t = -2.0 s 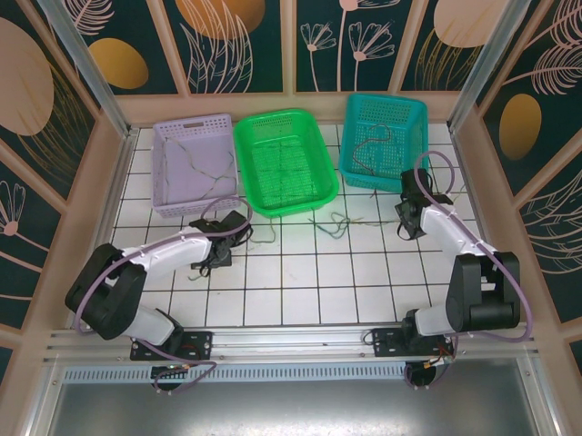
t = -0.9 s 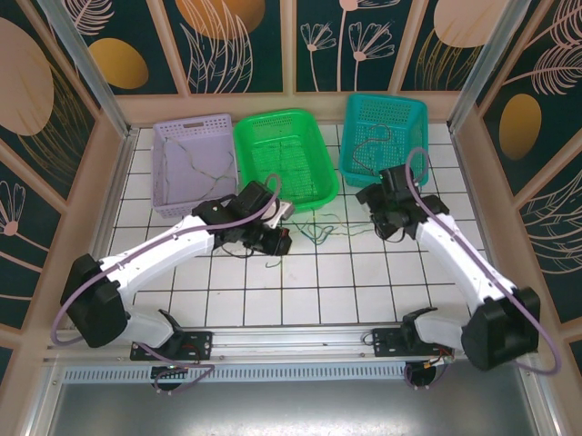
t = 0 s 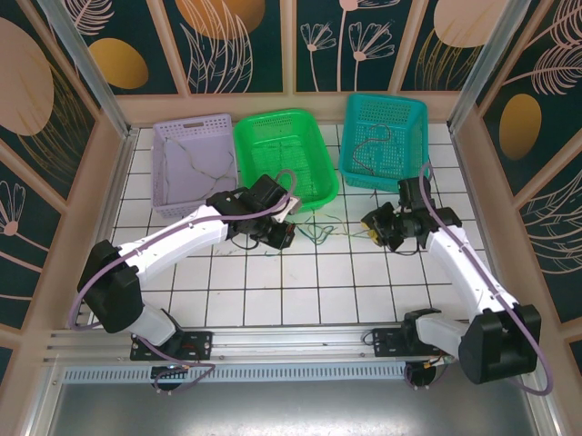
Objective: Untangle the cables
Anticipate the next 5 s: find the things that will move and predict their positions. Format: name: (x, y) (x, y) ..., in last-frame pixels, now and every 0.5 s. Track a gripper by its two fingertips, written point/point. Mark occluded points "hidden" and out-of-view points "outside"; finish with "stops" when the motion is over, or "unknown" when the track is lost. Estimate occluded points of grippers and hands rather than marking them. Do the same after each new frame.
yellow-green striped cable: (297, 227) (321, 219) (353, 207) (296, 201) (200, 160) (186, 171) (194, 171) (200, 173) (206, 174) stops
robot's left gripper: (289, 240)/(290, 240) (291, 242)/(292, 242) (338, 241)/(339, 242) (298, 214)/(298, 214) (217, 147)/(217, 146) (184, 161)/(185, 161) (185, 184)/(186, 184) (188, 174)/(189, 174) (193, 178)/(194, 178) (180, 180)/(199, 183) (234, 157)/(250, 154)
robot's right gripper: (364, 225)/(369, 233) (394, 186)/(394, 186) (398, 135)/(398, 136) (404, 89)/(416, 113) (392, 95)/(406, 117) (362, 124)/(377, 143) (355, 130)/(370, 149) (353, 134)/(368, 152) (354, 140)/(369, 158) (354, 145)/(369, 163) (393, 208)/(405, 228)

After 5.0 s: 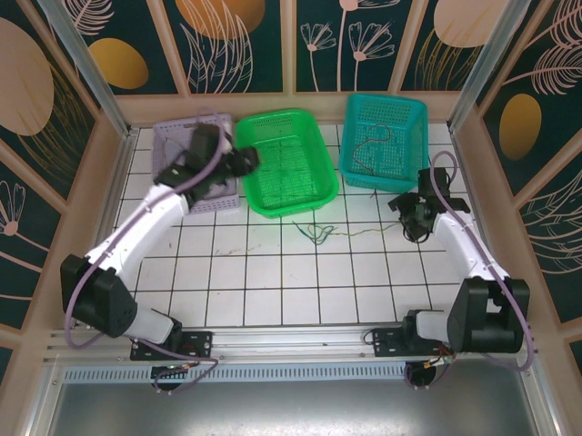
yellow-green striped cable: (371, 230) (371, 230) (371, 230) (366, 206) (356, 191) (356, 191) (357, 188) (366, 186) (364, 183) (362, 173) (360, 173)
dark green cable: (316, 233) (316, 233) (318, 234) (313, 235) (307, 238) (307, 238) (302, 239) (324, 247) (321, 235) (320, 239) (318, 233)
robot's left gripper: (237, 159)/(253, 156) (285, 229)/(300, 227) (285, 233)/(302, 230) (292, 221)/(311, 218) (288, 227)/(306, 225) (291, 239)/(310, 238) (294, 233)/(309, 232) (277, 234)/(282, 234) (296, 209)/(316, 208) (314, 211)/(331, 209) (316, 205)/(335, 203)
robot's right gripper: (394, 208)/(406, 228) (386, 221)/(395, 235) (392, 232)/(392, 232) (380, 195)/(380, 195) (372, 178)/(372, 178) (372, 176)/(373, 176) (373, 177)/(373, 177) (385, 173)/(386, 174) (378, 167)/(378, 167) (370, 162)/(370, 162) (367, 163)/(367, 163)

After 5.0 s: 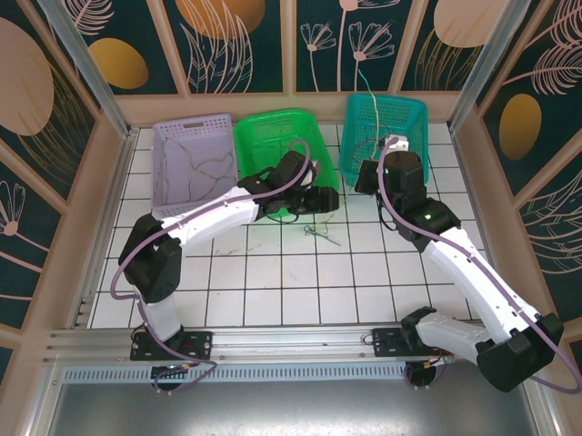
yellow-green striped cable: (360, 173) (359, 173) (356, 173) (360, 163) (358, 165) (358, 167) (350, 163) (345, 162) stops
dark green cable: (318, 233) (316, 243) (304, 239) (301, 237) (283, 237) (283, 242) (276, 237) (284, 247) (287, 250) stops
robot's left gripper: (316, 205)/(335, 203) (319, 211)/(331, 209) (302, 204)/(302, 204) (282, 217)/(283, 217) (271, 222)/(272, 222) (268, 230)/(273, 228) (247, 237)/(265, 225) (242, 239)/(267, 220) (247, 236)/(266, 216) (264, 235)/(275, 215) (270, 231)/(275, 220)
robot's right gripper: (367, 163)/(367, 163) (366, 163)/(366, 163) (366, 163)/(366, 163) (373, 148)/(373, 148) (385, 146)/(385, 146) (381, 148)/(381, 148) (371, 142)/(371, 142) (357, 136)/(357, 136) (351, 144)/(351, 144) (354, 141)/(354, 141) (355, 135)/(355, 135)

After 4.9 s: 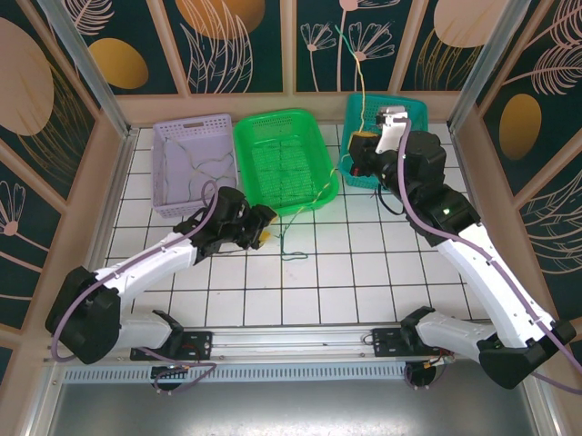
yellow-green striped cable: (344, 158) (345, 157) (348, 166) (352, 175) (342, 173) (327, 165) (323, 163) (315, 160) (303, 164) (268, 170) (198, 164)
robot's left gripper: (268, 232)/(275, 218) (270, 232)/(271, 227) (255, 219)/(255, 218) (242, 211)/(242, 210) (233, 207)/(224, 185) (184, 191)/(174, 159) (270, 188)/(277, 160) (271, 178)/(274, 173) (284, 194)/(285, 194) (256, 195)/(257, 195) (181, 164)/(183, 163)
robot's right gripper: (354, 135)/(354, 135) (355, 134)/(355, 134) (365, 150)/(365, 150) (380, 177)/(381, 177) (372, 148)/(372, 148) (365, 151)/(365, 151) (343, 149)/(343, 149) (330, 153)/(331, 153) (307, 152)/(307, 152) (280, 144)/(294, 151) (311, 116)/(330, 126)

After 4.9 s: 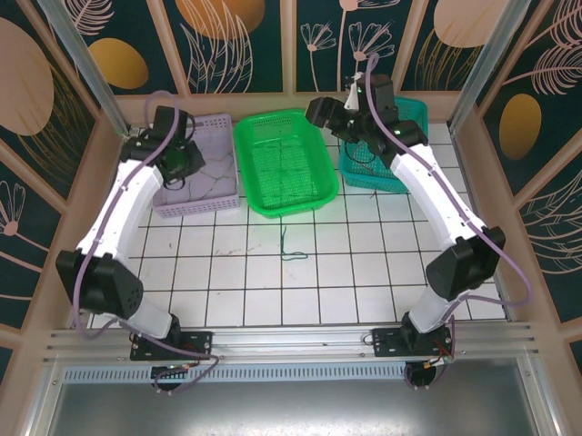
yellow-green striped cable: (198, 163) (198, 168) (198, 173) (198, 178) (198, 182) (198, 184) stops
robot's left gripper: (190, 166)/(192, 166) (190, 183)/(191, 183) (174, 187)/(200, 186) (172, 167)/(199, 163) (137, 146)/(165, 134) (137, 194)/(157, 181) (152, 189)/(164, 178) (164, 189)/(170, 184) (171, 176)/(172, 175) (183, 182)/(184, 182) (173, 191)/(187, 188)
robot's right gripper: (309, 113)/(329, 122) (313, 143)/(331, 152) (314, 142)/(332, 151) (318, 161)/(336, 170) (318, 179)/(336, 186) (313, 193)/(331, 198) (315, 193)/(333, 198) (321, 192)/(338, 198) stops

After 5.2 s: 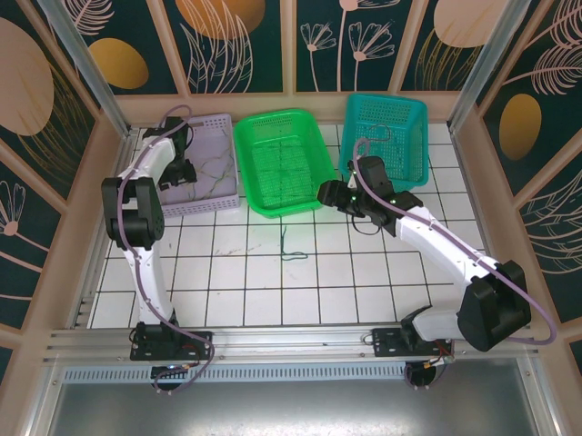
dark green cable: (288, 251) (288, 251) (288, 251) (288, 251) (288, 251) (286, 251) (287, 240) (290, 213) (293, 192) stops
robot's left gripper: (168, 188)/(185, 184) (165, 163)/(185, 155) (253, 237)/(266, 231) (242, 232)/(253, 224) (240, 226)/(252, 218) (241, 226)/(253, 219) (246, 223)/(259, 214) (261, 201)/(271, 192) (263, 210)/(264, 209) (255, 193)/(267, 180) (263, 191)/(272, 180)
robot's right gripper: (322, 193)/(338, 199) (324, 194)/(340, 200) (310, 245)/(326, 245) (298, 250)/(309, 257) (295, 253)/(299, 262) (297, 256)/(299, 263) (301, 234)/(301, 234) (307, 203)/(307, 203) (312, 188)/(312, 189) stops

